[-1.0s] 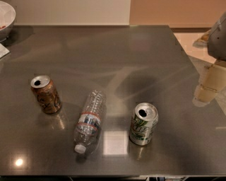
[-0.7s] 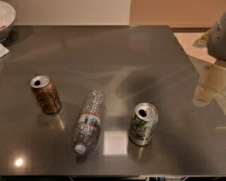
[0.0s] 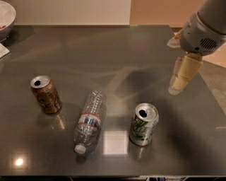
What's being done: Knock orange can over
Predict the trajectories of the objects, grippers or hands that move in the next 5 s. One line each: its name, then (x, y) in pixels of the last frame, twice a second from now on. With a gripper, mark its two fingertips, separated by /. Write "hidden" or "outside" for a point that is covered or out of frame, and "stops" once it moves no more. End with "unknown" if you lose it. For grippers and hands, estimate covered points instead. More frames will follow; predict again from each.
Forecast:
robot gripper: (173, 92)/(169, 44) (151, 94)/(146, 48) (129, 95)/(123, 51) (107, 99)/(101, 55) (86, 106)/(82, 60) (70, 108)/(70, 62) (57, 110)/(62, 63) (47, 110)/(56, 64) (41, 111)/(53, 66) (39, 111)/(50, 70) (38, 107)/(46, 77)

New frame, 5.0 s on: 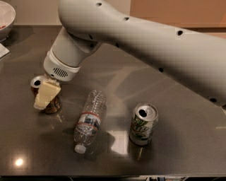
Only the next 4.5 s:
orange soda can: (46, 94) (44, 97) (56, 85) (75, 69) (91, 60) (106, 61) (117, 65) (122, 67) (124, 68) (113, 76)
robot gripper: (38, 107)/(46, 77) (39, 104)/(45, 84) (53, 89)/(58, 74) (72, 73)/(76, 59) (89, 64)/(91, 51) (104, 64)/(106, 52) (115, 67)/(116, 55) (120, 70)/(120, 58) (121, 73)/(121, 60) (123, 83)/(118, 55)

